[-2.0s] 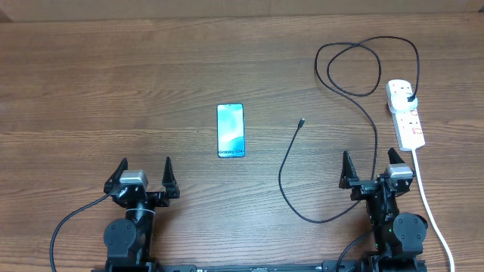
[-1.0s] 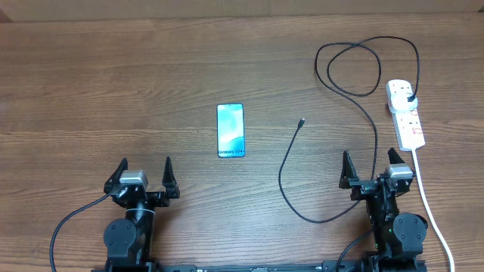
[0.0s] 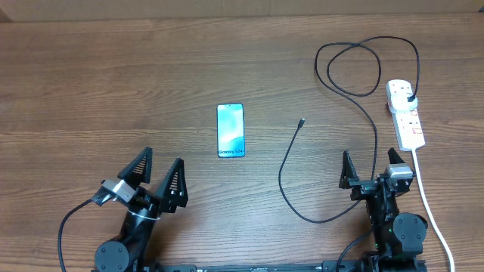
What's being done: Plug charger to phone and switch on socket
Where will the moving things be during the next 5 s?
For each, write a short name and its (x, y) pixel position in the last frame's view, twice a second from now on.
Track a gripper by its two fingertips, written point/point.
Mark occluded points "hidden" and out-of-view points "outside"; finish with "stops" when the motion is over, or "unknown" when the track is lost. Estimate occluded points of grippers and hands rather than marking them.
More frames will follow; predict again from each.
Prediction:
robot's left gripper: (151, 149)/(180, 158) (126, 129)/(169, 132) (141, 131)/(186, 123) (184, 125)/(226, 121) (201, 114)/(239, 107) (211, 125)/(245, 122) (216, 129)/(249, 127) (216, 128)/(249, 127) (215, 126)/(248, 125) (214, 133)/(246, 131) (214, 133)/(246, 131)

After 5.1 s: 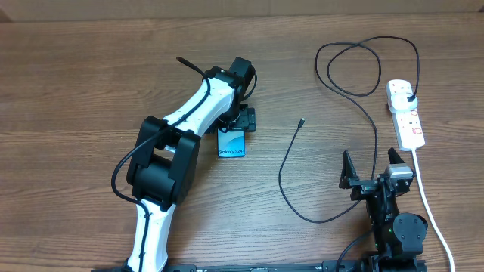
Galaxy smartphone with blue screen: (231, 131) (230, 131) (228, 134) (226, 137) (228, 126) (229, 121) (229, 121) (228, 124) (225, 129) (231, 135) (247, 131)
robot's left gripper: (215, 133)/(245, 132) (216, 133)/(243, 132) (216, 135)/(242, 134) (214, 138)/(239, 138) (216, 123)/(241, 123) (213, 120)/(246, 121) (214, 121)/(246, 121) (216, 121)/(242, 121) (213, 130)/(238, 129) (220, 138)/(245, 132) (242, 140)/(262, 124)

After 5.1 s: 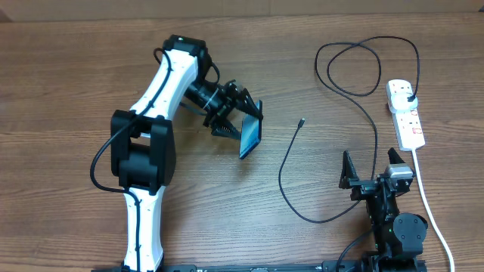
Galaxy smartphone with blue screen: (251, 129) (243, 98) (242, 91) (242, 90) (242, 89) (242, 89) hidden hidden hidden hidden hidden
robot's left gripper: (245, 135)/(262, 116) (240, 105)/(244, 78) (241, 100)/(243, 71) stops
robot's right gripper: (347, 153)/(388, 149) (347, 153)/(388, 149) (323, 165)/(355, 151) (329, 182)/(361, 173) (313, 164)/(338, 163) (271, 140)/(308, 134) (229, 108)/(262, 104) (230, 103)/(254, 100) (234, 101)/(251, 99) stops

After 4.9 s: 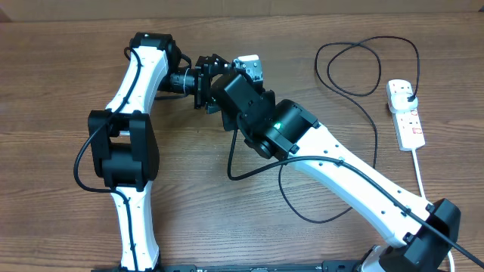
Galaxy smartphone with blue screen: hidden hidden hidden hidden hidden hidden hidden hidden hidden (213, 86) (192, 77)
robot's left gripper: (241, 99)/(243, 71) (241, 100)/(243, 72) (241, 99)/(243, 71) (240, 99)/(242, 69) (241, 99)/(242, 65) (241, 93)/(242, 71) (241, 90)/(241, 74) (241, 83)/(241, 82) (237, 85)/(238, 84) (210, 81)/(210, 80) (191, 82)/(191, 81)
robot's right gripper: (236, 102)/(250, 100) (239, 102)/(248, 100) (242, 102)/(246, 101) (245, 100)/(246, 100) (250, 93)/(250, 93) (242, 92)/(242, 93) (243, 93)/(243, 94) (242, 92)/(242, 95) (251, 65)/(276, 95) (299, 96)/(322, 109) (296, 120)/(314, 128)

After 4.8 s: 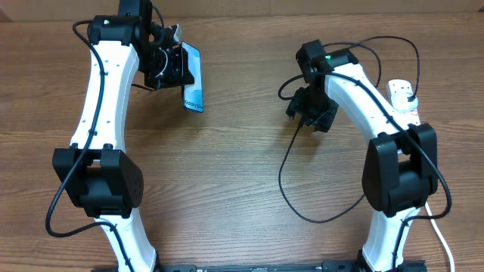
Galaxy smartphone with blue screen: (192, 77) (191, 77) (191, 77) (193, 76) (195, 75) (197, 73) (215, 56) (226, 46) (218, 50) (198, 61) (188, 66)
black charger cable plug: (301, 123) hidden hidden hidden hidden hidden hidden (237, 114) (229, 116) (235, 116) hidden
robot's left gripper: (192, 81)/(192, 81) (191, 82)/(191, 82) (191, 82)/(191, 81) (191, 82)/(191, 81) (191, 82)/(191, 81) (196, 78)/(197, 78) (220, 54)/(220, 54) (224, 50)/(225, 50) (226, 53)/(227, 53) (197, 66)/(198, 66) (186, 71)/(187, 71)
robot's right gripper: (295, 119)/(317, 129) (296, 128)/(312, 135) (297, 126)/(309, 132) (300, 130)/(303, 132) (301, 130)/(302, 131) (300, 129)/(300, 129) (262, 120)/(262, 120) (247, 115)/(247, 115) (233, 115)/(233, 115) (244, 125)/(269, 126) (235, 111)/(258, 112)

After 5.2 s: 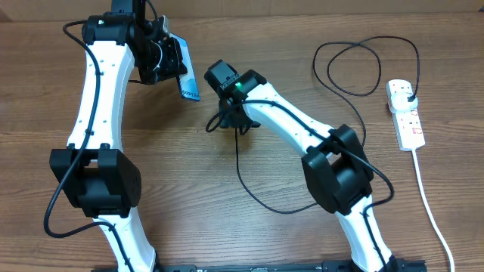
Galaxy smartphone with blue screen: (185, 67) (185, 67) (185, 67) (185, 67) (185, 67) (191, 63) (218, 24) (219, 20) (216, 33) (203, 52) (197, 55)
black charger cable plug: hidden hidden hidden hidden hidden hidden (248, 88) (236, 89) (232, 91) (244, 91) (244, 91)
robot's left gripper: (184, 71)/(185, 71) (184, 72)/(184, 71) (184, 72)/(184, 71) (184, 72)/(184, 71) (184, 72)/(184, 71) (191, 67)/(191, 67) (216, 27)/(216, 27) (217, 22)/(217, 22) (217, 36)/(217, 35) (202, 58)/(202, 58) (197, 60)/(198, 60)
robot's right gripper: (231, 121)/(250, 121) (233, 121)/(246, 120) (238, 123)/(242, 123) (239, 123)/(241, 123) (242, 126)/(244, 126) (244, 128)/(244, 128) (252, 91)/(252, 91) (239, 98)/(239, 98) (241, 106)/(241, 106) (257, 161)/(257, 161) (234, 179)/(257, 174)

